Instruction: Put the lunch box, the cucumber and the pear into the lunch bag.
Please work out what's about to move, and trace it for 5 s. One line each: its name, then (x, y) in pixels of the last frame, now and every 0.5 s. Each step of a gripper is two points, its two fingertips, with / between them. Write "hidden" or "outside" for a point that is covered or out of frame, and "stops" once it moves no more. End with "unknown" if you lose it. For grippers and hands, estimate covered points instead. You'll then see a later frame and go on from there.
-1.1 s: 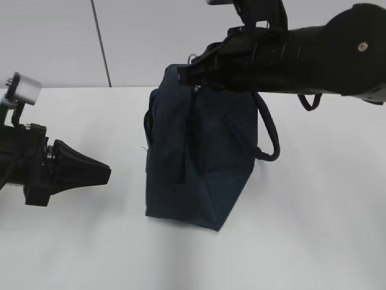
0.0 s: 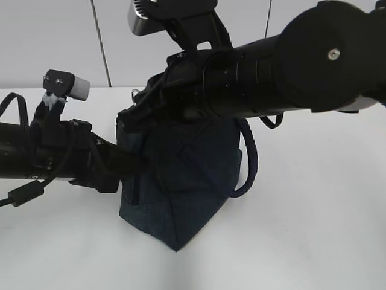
dark blue lunch bag: (181, 162) (177, 165) (173, 167) (169, 174) (166, 171) stops
robot's left gripper: (149, 153)/(154, 157) (146, 178)/(146, 178) (140, 180)/(141, 180) (123, 167)/(124, 168) (108, 168)/(124, 181) (20, 139)/(44, 151) outside outside stops
robot's right gripper: (137, 104)/(137, 104) (167, 84)/(167, 84) (207, 71)/(207, 71) (234, 108)/(234, 108) (214, 61)/(238, 61) (258, 80)/(284, 76) (352, 170)/(384, 159) outside outside stops

